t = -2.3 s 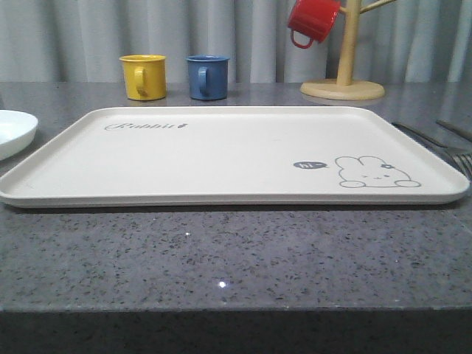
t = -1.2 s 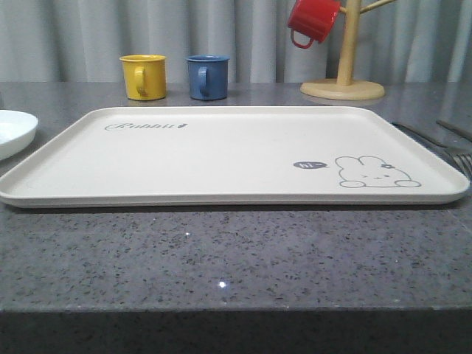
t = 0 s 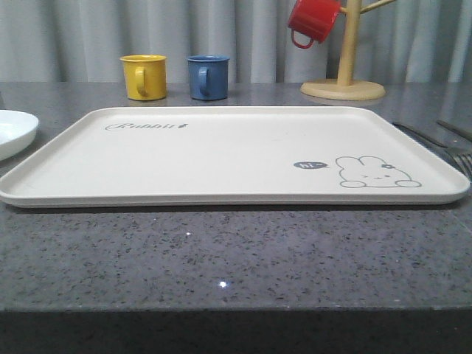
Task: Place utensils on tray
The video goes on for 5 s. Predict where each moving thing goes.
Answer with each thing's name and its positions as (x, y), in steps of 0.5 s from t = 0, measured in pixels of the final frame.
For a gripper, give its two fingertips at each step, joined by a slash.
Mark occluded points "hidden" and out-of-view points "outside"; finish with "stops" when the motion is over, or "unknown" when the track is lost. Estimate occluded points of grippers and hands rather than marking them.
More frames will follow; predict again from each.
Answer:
white plate: (10, 133) (10, 133) (10, 133) (10, 133) (10, 133) (10, 133) (10, 133) (8, 127) (5, 118) (28, 79) (69, 38)
robot's left gripper: outside outside outside outside outside outside outside outside outside outside (101, 21)/(101, 22)

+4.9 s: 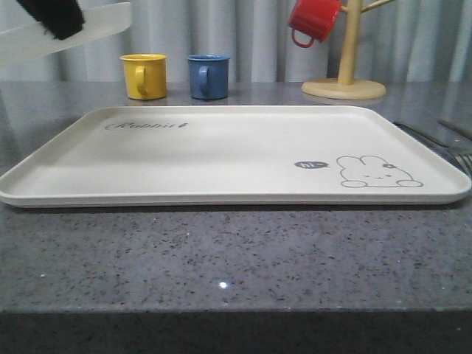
white plate: (55, 35) (104, 82) (146, 135) (146, 139) (147, 144) stops
robot's left gripper: (73, 16)/(74, 17) (167, 84)/(168, 84) (180, 135)/(182, 137) (173, 107)/(187, 121) (161, 42)/(161, 43) outside outside outside outside outside outside

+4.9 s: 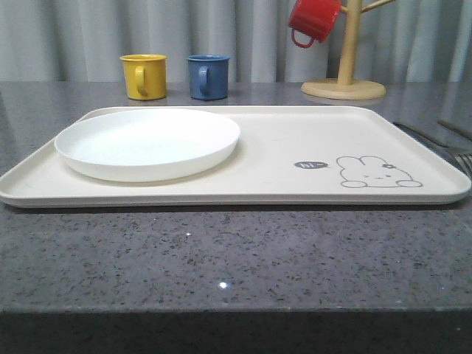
metal fork: (442, 147) (442, 147) (442, 147) (442, 147) (442, 147) (442, 143) (437, 110) (387, 102) (289, 147) (281, 157) (281, 157)
robot's right gripper: outside outside outside (455, 105)/outside (432, 128)/(468, 130) (441, 144)/(455, 144) (457, 107)/(464, 107) (374, 90)/(381, 90) (285, 131)/(292, 131) (275, 143)/(290, 145) (318, 57)/(349, 61)

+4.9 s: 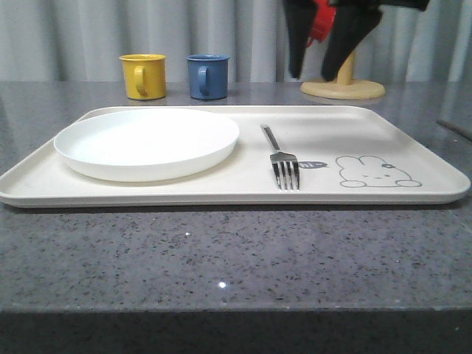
pair of metal chopsticks: (458, 131) (458, 131) (458, 131) (462, 128) (451, 79) (369, 117) (343, 142) (339, 154) stops
robot's right gripper: (287, 77)/(317, 81) outside outside outside outside (365, 104)/(380, 106) (341, 143)/(355, 145) (361, 114)/(390, 116) outside outside outside

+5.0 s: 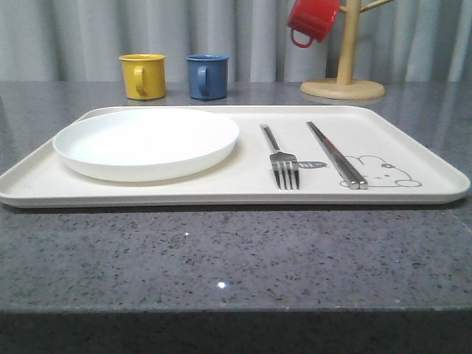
metal spoon: hidden hidden hidden (419, 132) (413, 149) (409, 159) stops
robot's right gripper: outside outside (440, 65)/(448, 66) (407, 128)/(414, 129) (390, 137)/(422, 140) outside outside outside outside stops

